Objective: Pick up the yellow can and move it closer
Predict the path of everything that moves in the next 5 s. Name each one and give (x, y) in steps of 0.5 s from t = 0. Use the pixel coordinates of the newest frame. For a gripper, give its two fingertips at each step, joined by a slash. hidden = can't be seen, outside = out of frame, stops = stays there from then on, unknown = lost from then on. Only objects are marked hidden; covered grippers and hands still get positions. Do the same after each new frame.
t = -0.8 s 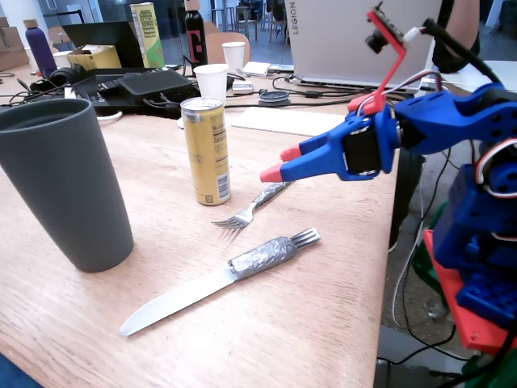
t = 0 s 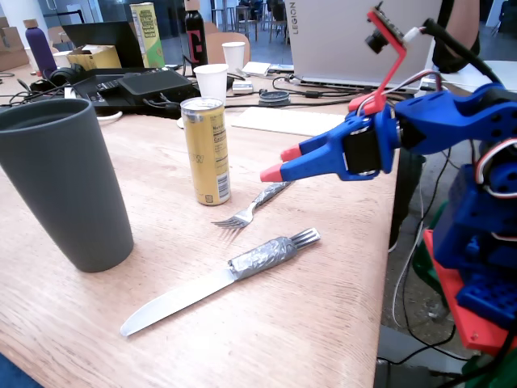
yellow can: (207, 151) (207, 151) (207, 151) (207, 151) (207, 151) (207, 151) (207, 151) (209, 149) (207, 147) (207, 152) (223, 150)
blue gripper with red tips: (261, 176)/(281, 156) (254, 175)/(275, 154) (245, 154)/(270, 133) (240, 162)/(268, 133) (241, 178)/(262, 139) (207, 171)/(236, 137) (190, 166)/(222, 135) (179, 151)/(211, 133) (176, 147)/(207, 132) (175, 154)/(205, 137) (188, 154)/(216, 136)

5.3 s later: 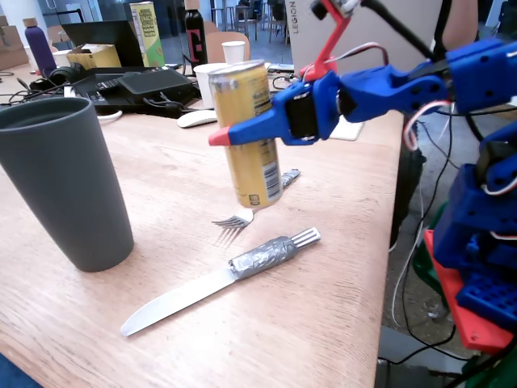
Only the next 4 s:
yellow can: (246, 134) (276, 138) (286, 179) (296, 221) (295, 209) (300, 209) (305, 213) stops
blue gripper with red tips: (209, 140)/(234, 123) (239, 147)/(258, 129) (254, 199)/(267, 169) (269, 251)/(277, 209) (265, 230)/(276, 195) (268, 230)/(280, 196) (274, 234)/(285, 200) stops

